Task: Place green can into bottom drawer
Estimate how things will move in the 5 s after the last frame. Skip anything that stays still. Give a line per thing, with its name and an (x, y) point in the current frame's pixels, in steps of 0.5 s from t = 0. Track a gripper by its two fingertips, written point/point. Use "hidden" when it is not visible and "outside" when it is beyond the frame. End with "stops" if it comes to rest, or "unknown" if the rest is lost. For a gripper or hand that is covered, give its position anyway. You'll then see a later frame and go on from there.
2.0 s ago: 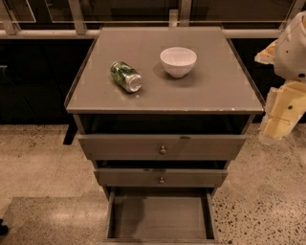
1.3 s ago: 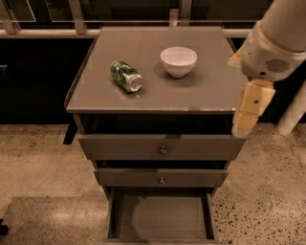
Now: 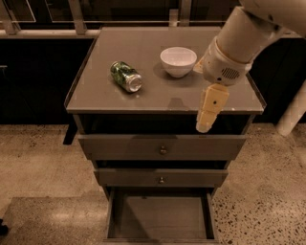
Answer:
green can: (126, 77) (126, 77) (126, 77) (126, 77) (126, 77) (126, 77) (126, 77) (124, 78) (120, 79) stops
robot gripper: (202, 130)/(194, 69) (190, 116)/(185, 59) (177, 102)/(175, 49) (162, 100)/(159, 50) (147, 98)/(143, 51) (135, 97)/(130, 53) (130, 99)/(125, 59) (127, 96)/(123, 65) (126, 93)/(122, 69) stops

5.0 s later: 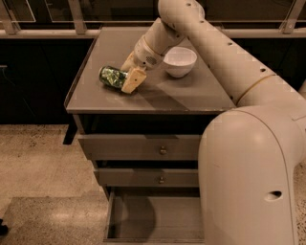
green can: (118, 78) (119, 82) (125, 86) (127, 94) (125, 112) (141, 132) (146, 138) (152, 156) (158, 171) (163, 185) (166, 192)
robot gripper: (125, 91)/(121, 69) (128, 94)/(123, 72) (135, 98)/(131, 72) (135, 110)/(135, 79) (130, 131)/(135, 97) (142, 152)/(152, 120) (146, 158)/(158, 127) (153, 176)/(165, 146) (159, 190)/(170, 163) (164, 203)/(175, 179) (167, 209)/(177, 187)

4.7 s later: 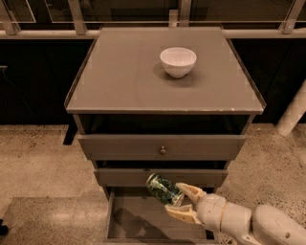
green can: (165, 190) (166, 192) (167, 195) (175, 204) (180, 212) (177, 213) (174, 214) (171, 215) (169, 215) (168, 216) (167, 217)
robot gripper: (166, 208)/(176, 185) (167, 210)/(178, 188) (168, 212)/(179, 191) (174, 219)/(187, 202) (178, 225)/(192, 211) (175, 225)/(188, 212) (172, 225)/(185, 213) (170, 225)/(182, 215) (169, 225)/(180, 215) (167, 226)/(178, 216) (166, 227)/(178, 217)

